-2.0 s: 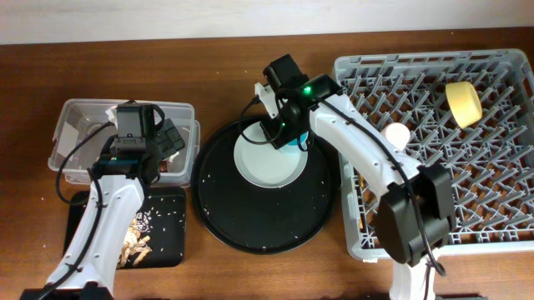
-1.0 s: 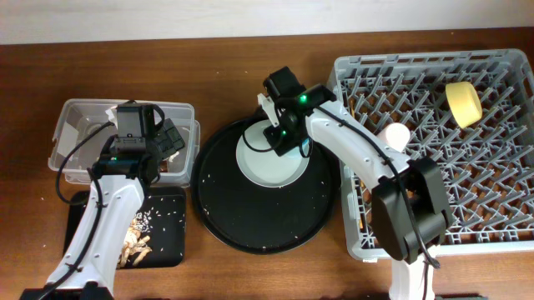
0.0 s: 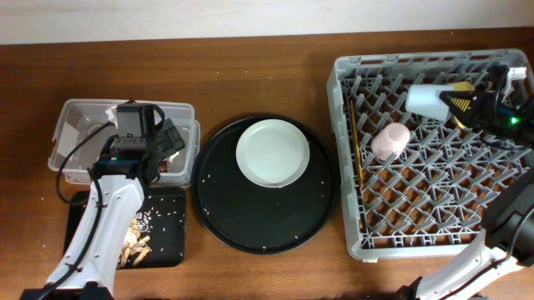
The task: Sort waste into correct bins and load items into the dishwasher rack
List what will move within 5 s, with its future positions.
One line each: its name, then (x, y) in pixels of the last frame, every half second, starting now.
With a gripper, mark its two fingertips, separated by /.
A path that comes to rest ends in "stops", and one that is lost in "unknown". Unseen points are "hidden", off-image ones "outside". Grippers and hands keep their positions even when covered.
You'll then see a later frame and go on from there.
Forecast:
light blue cup: (429, 101) (430, 110) (431, 118) (431, 133) (431, 139) stops
pale grey plate: (273, 153) (273, 153) (273, 153) (273, 153) (273, 153) (274, 153) (275, 156) (270, 163) (270, 163) (291, 132) (412, 93)
robot's right gripper: (440, 95)/(440, 95) (428, 110)/(428, 110) (446, 128)/(446, 128) (468, 137)/(471, 141) (290, 146)/(324, 130) (291, 153)/(307, 148) (254, 186)/(274, 179) (272, 156)/(294, 147) (296, 151)/(306, 148) (305, 141)/(305, 141) (520, 56)/(521, 56)

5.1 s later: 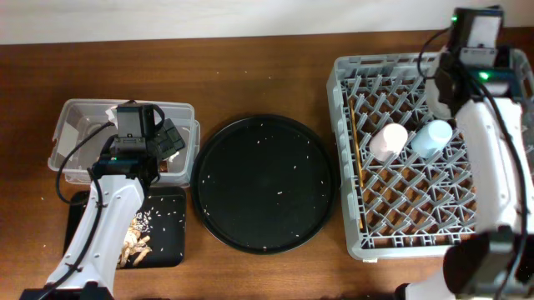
pale grey plate: (440, 86) (422, 89) (404, 92) (400, 92) stops
robot's left gripper: (132, 151)/(169, 131) (132, 151)/(169, 131) (132, 151)/(169, 131) (132, 151)/(169, 131) (132, 151)/(169, 131) (132, 151)/(169, 131) (132, 151)/(169, 131) (132, 151)/(169, 131) (132, 151)/(169, 131) (132, 151)/(169, 131) (110, 141)/(151, 117)
robot's right gripper: (497, 63)/(497, 63) (443, 72)/(463, 67) (364, 72)/(406, 65) (361, 73)/(401, 66) (466, 146)/outside (457, 253)/outside (430, 135)/(507, 117) (378, 178)/(428, 166) (363, 187)/(406, 176) stops

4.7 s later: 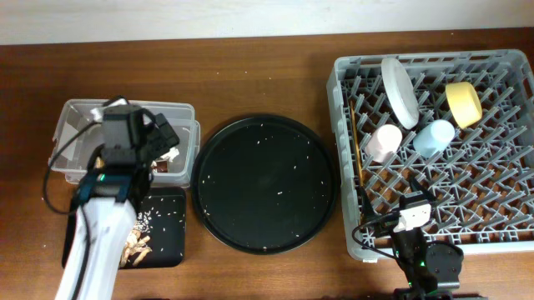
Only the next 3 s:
robot's left gripper: (124, 145)/(163, 123) (89, 158)/(130, 129) (69, 245)/(115, 220) (125, 169)/(166, 168) (117, 189)/(153, 172) (136, 186)/(183, 187) (134, 188)/(182, 190)

